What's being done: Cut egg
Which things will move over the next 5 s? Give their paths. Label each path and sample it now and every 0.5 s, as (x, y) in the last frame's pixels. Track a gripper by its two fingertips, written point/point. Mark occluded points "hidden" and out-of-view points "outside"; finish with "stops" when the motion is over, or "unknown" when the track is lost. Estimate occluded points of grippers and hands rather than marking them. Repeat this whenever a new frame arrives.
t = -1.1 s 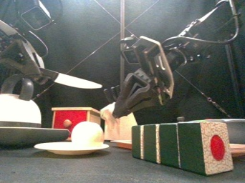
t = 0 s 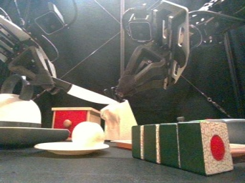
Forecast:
toy knife with white blade: (82, 92) (83, 91) (83, 96) (81, 107) (79, 114) (78, 118) (77, 124) (75, 130) (73, 133) (74, 136) (80, 115)
left gripper: (52, 91)/(58, 91) (54, 90)/(60, 90) (55, 96)/(61, 95) (53, 107)/(60, 106) (49, 118)/(56, 116) (47, 123)/(54, 121) (45, 130)/(53, 128) (43, 140)/(51, 137) (41, 144)/(49, 141) (42, 143)/(51, 140) (50, 117)/(58, 115)
right gripper: (117, 94)/(121, 97) (111, 98)/(116, 101) (110, 109)/(115, 111) (109, 120)/(114, 122) (109, 125)/(113, 127) (109, 129)/(113, 130) (108, 133)/(113, 135) (107, 136)/(112, 138) (105, 138)/(109, 141) (107, 146)/(112, 148) (109, 129)/(114, 131)

